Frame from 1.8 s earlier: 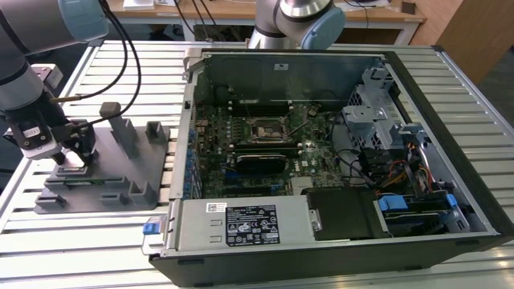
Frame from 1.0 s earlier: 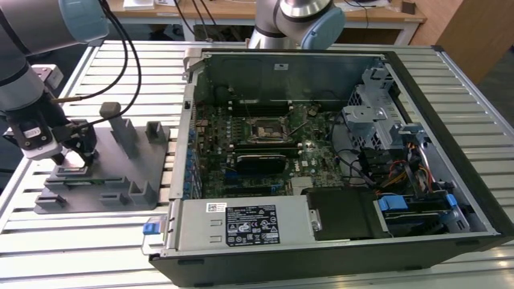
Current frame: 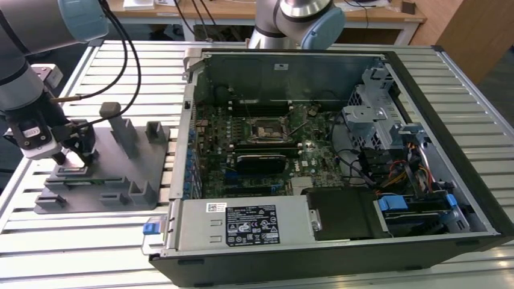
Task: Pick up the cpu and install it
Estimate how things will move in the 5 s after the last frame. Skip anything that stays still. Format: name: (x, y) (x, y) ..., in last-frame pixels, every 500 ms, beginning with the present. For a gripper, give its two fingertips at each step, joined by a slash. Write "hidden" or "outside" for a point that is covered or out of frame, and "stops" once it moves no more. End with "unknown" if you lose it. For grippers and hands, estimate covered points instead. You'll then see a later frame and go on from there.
silver square CPU: (73, 161) (71, 158) (69, 156) (67, 155) (66, 153) (65, 152) (65, 151) (64, 150) stops
gripper: (93, 164)/(72, 165) (92, 163)/(70, 163) (90, 160)/(68, 160) (89, 159)/(67, 159) (88, 158)/(66, 158) (87, 157)/(65, 157) (87, 156)/(64, 157) (86, 155)/(64, 156) stops

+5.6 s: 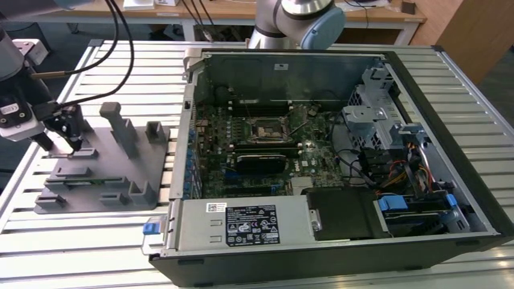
silver square CPU: (60, 146) (59, 145) (58, 144) (57, 143) (56, 141) (55, 140) (54, 138) (52, 137) (51, 135) stops
gripper: (83, 152)/(60, 152) (83, 150)/(59, 151) (82, 149)/(58, 150) (81, 148)/(57, 149) (80, 147)/(56, 147) (79, 145)/(55, 146) (78, 144)/(54, 145) (77, 143)/(53, 143) (76, 142)/(51, 142) (75, 140)/(50, 141) (73, 138)/(49, 139)

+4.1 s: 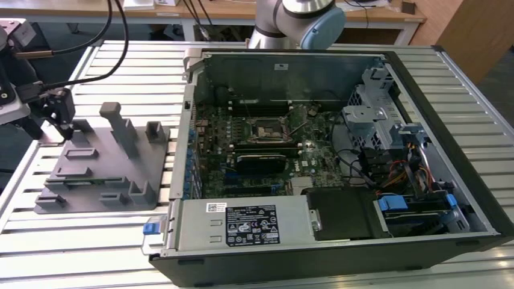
silver square CPU: (51, 135) (49, 133) (48, 132) (46, 131) (45, 129) (43, 127) (41, 125) (39, 124) (37, 121) (35, 119) (32, 116)
gripper: (75, 141)/(51, 142) (74, 140)/(50, 140) (73, 138)/(48, 139) (72, 137)/(47, 137) (71, 135)/(46, 136) (69, 133)/(44, 134) (68, 132)/(43, 132) (67, 130)/(41, 130) (65, 128)/(39, 128) (64, 126)/(37, 126) (62, 124)/(35, 124)

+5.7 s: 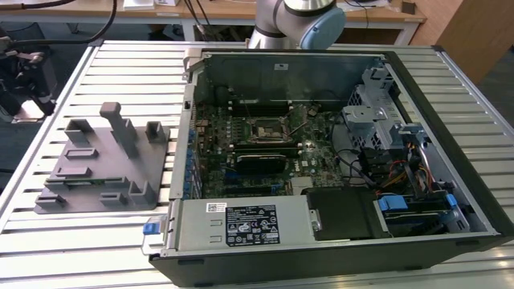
silver square CPU: (28, 112) (26, 109) (23, 106) (20, 103) (18, 101) (15, 98) (13, 94) (11, 91) (8, 87) (5, 83) (2, 78)
gripper: (58, 119)/(31, 120) (56, 116)/(29, 117) (54, 114)/(27, 114) (52, 111)/(24, 112) (51, 109)/(22, 109) (49, 106)/(20, 107) (47, 104)/(18, 104) (45, 101)/(16, 101) (43, 98)/(13, 98) (40, 94)/(10, 94) (37, 89)/(6, 90)

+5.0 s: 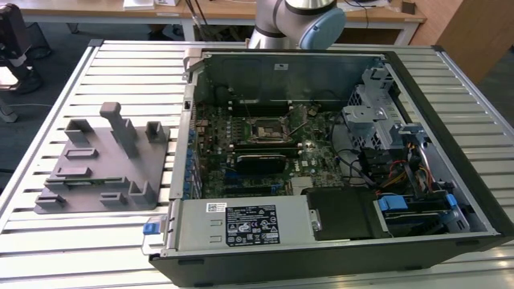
silver square CPU: (2, 78) (1, 73) (0, 68) (0, 65) stops
gripper: (37, 89)/(6, 90) (33, 84)/(2, 84) (29, 78)/outside (27, 75)/outside (27, 75)/outside (28, 75)/outside (29, 75)/outside stops

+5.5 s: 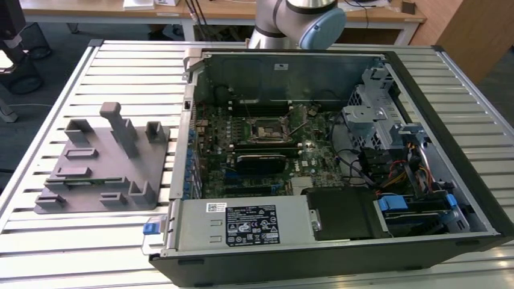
silver square CPU: (0, 62) (0, 62) (1, 62) (3, 62) (6, 62) (10, 62) (15, 62) (19, 62) (27, 62) (35, 62) (43, 62)
gripper: (34, 75)/(2, 75) (36, 75)/(4, 75) (38, 75)/(6, 75) (39, 75)/(7, 75) (41, 75)/(9, 75) (44, 75)/(13, 75) (49, 75)/(17, 75) (55, 75)/(23, 75) (62, 75)/(30, 75) (70, 75)/(38, 75) (76, 75)/(45, 75)

